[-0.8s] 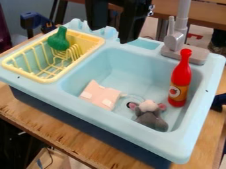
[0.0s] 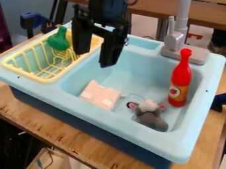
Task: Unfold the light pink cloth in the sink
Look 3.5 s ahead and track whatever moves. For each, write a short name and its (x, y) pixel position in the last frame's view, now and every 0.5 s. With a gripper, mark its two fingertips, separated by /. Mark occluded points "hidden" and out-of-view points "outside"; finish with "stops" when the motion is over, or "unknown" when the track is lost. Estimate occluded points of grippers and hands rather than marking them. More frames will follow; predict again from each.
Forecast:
light pink cloth: (100, 97) (100, 97) (100, 97) (99, 97) (99, 97) (101, 95) (104, 92) (107, 89)
black robot gripper: (82, 53)/(107, 66) (79, 74)/(103, 86) (73, 88)/(96, 100) (75, 93)/(99, 105) (78, 98)/(101, 110) (88, 90)/(111, 103) (104, 74)/(125, 87) (117, 62)/(137, 75)

